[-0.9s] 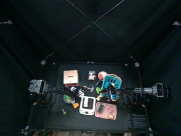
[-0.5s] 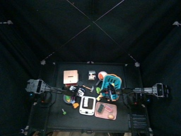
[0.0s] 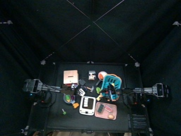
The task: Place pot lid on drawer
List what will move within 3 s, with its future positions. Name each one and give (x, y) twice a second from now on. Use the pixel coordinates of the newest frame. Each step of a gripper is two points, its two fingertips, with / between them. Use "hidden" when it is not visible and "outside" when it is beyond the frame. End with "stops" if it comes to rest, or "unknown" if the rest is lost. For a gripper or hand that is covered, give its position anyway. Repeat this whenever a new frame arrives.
shiny metal pot lid: (81, 91) (78, 88) (70, 78) (70, 76) stops
robot's left gripper: (81, 88)/(84, 91) (77, 84)/(81, 87) (69, 76)/(73, 79) (69, 74)/(73, 76) stops

